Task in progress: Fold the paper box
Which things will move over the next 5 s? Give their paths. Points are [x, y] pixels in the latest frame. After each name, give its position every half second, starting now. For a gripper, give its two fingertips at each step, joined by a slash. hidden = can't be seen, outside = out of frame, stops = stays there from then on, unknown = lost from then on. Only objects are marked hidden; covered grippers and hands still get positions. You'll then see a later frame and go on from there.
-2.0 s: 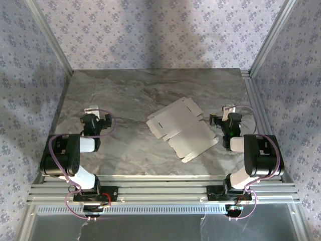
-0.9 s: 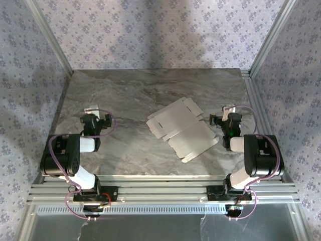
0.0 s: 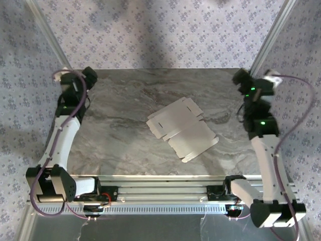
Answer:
robot's left gripper: [79, 84]/[91, 73] [148, 122]/[156, 118] [148, 115]/[154, 113] [150, 122]/[157, 120] [145, 118]/[153, 116] [147, 123]/[155, 121] [146, 123]/[155, 121] [147, 123]/[155, 122] [150, 123]/[150, 123] [150, 122]/[150, 122] [151, 118]/[152, 118]
robot's right gripper: [242, 72]/[259, 86] [191, 140]/[203, 148] [187, 133]/[197, 140] [187, 133]/[197, 139] [187, 133]/[198, 138] [187, 133]/[198, 138] [187, 132]/[197, 137] [186, 132]/[197, 137] [187, 131]/[198, 136] [186, 127]/[196, 131] [200, 125]/[211, 133]

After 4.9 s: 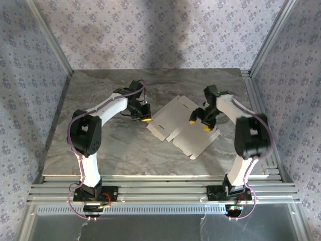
white cardboard box blank: [184, 127] [184, 127] [184, 127] [183, 127] [182, 127] [182, 125] [182, 123] [189, 106] [189, 97] [178, 108] [174, 112]
robot's left gripper: [149, 119]/[150, 119] [165, 125]/[169, 124] [166, 139]/[173, 129] [164, 120]/[169, 111] [162, 126]/[168, 118] [162, 126]/[168, 119] [161, 125]/[167, 118] [158, 90]/[166, 81] [153, 80]/[159, 67] [141, 92]/[147, 78] [146, 90]/[152, 76]
robot's right gripper: [192, 123]/[203, 129] [213, 126]/[221, 136] [202, 103]/[209, 112] [193, 99]/[199, 107] [192, 99]/[196, 107] [189, 100]/[193, 107] [190, 103]/[190, 103] [192, 84]/[192, 84] [170, 72]/[170, 72] [161, 86]/[161, 86] [155, 90]/[155, 90]

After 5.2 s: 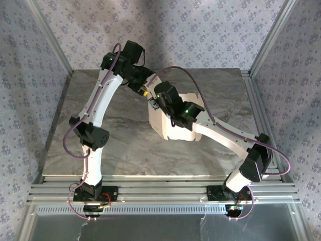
white cardboard box blank: [173, 112] [164, 107] [156, 102] [155, 106] [155, 110] [153, 112] [149, 110] [153, 113] [155, 115] stops
robot's left gripper: [147, 92]/[153, 80] [147, 94]/[147, 93] [145, 75]/[145, 75] [153, 95]/[153, 95] [153, 96]/[153, 96] [148, 99]/[149, 99] [125, 92]/[137, 96] [123, 102]/[128, 93] [140, 96]/[141, 88] [146, 99]/[147, 91] [149, 106]/[150, 97]
robot's right gripper: [154, 89]/[154, 89] [147, 92]/[150, 89] [190, 44]/[213, 46] [194, 74]/[197, 92] [174, 82]/[175, 98] [168, 90]/[168, 95] [171, 95]/[171, 95] stops

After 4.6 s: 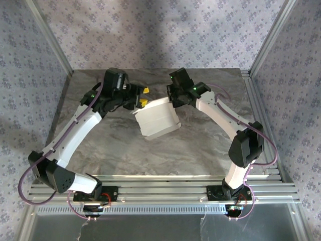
white cardboard box blank: [156, 115] [157, 115] [158, 115] [160, 115] [167, 114] [174, 114] [175, 114] [174, 114] [170, 112] [169, 112] [173, 116]
robot's left gripper: [147, 100]/[148, 92] [149, 106]/[151, 98] [153, 104]/[154, 101] [146, 95]/[149, 85] [138, 108]/[144, 107] [154, 112]/[161, 121] [158, 107]/[167, 123] [159, 102]/[163, 105] [151, 93]/[154, 95] [132, 89]/[146, 90] [138, 96]/[147, 99]
robot's right gripper: [170, 96]/[170, 96] [170, 97]/[170, 97] [170, 98]/[170, 98] [174, 97]/[174, 97] [185, 92]/[185, 92] [184, 91]/[184, 91] [183, 91]/[183, 91] [183, 93]/[183, 94] [181, 101]/[181, 101] [184, 98]/[184, 99] [187, 101]/[187, 101]

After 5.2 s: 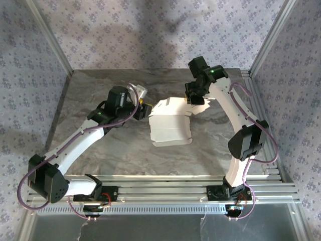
white cardboard box blank: [175, 118] [175, 118] [174, 118] [172, 116] [172, 117] [172, 117] [169, 118] [167, 116] [170, 119] [170, 122] [171, 125]
robot's left gripper: [142, 101]/[151, 106] [150, 104]/[158, 112] [155, 104]/[163, 113] [156, 101]/[164, 110] [159, 104]/[160, 104] [142, 99]/[152, 107] [125, 114]/[133, 116] [128, 121]/[137, 123] [140, 108]/[151, 113] [153, 109]/[161, 118] [159, 112]/[160, 112]
robot's right gripper: [188, 101]/[188, 101] [187, 101]/[187, 102] [186, 101]/[186, 102] [185, 101]/[185, 102] [185, 101]/[185, 101] [185, 98]/[186, 99] [173, 100]/[173, 100] [169, 100]/[169, 100] [171, 101]/[171, 101] [173, 108]/[173, 108] [173, 108]/[173, 109]

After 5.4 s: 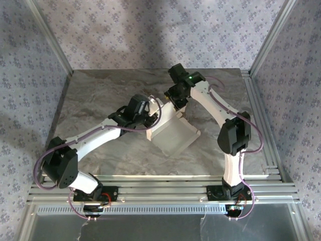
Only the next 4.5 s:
robot's left gripper: [155, 113]/[155, 113] [150, 116]/[150, 116] [149, 117]/[149, 117] [141, 113]/[149, 119] [130, 109]/[141, 109] [138, 115]/[144, 113] [143, 109]/[148, 104] [146, 111]/[151, 105] [150, 113]/[154, 107] [152, 115]/[157, 109]
robot's right gripper: [168, 99]/[174, 108] [161, 98]/[165, 104] [162, 105]/[163, 106] [164, 108]/[164, 108] [166, 103]/[166, 103] [168, 102]/[168, 102] [170, 100]/[170, 100] stops

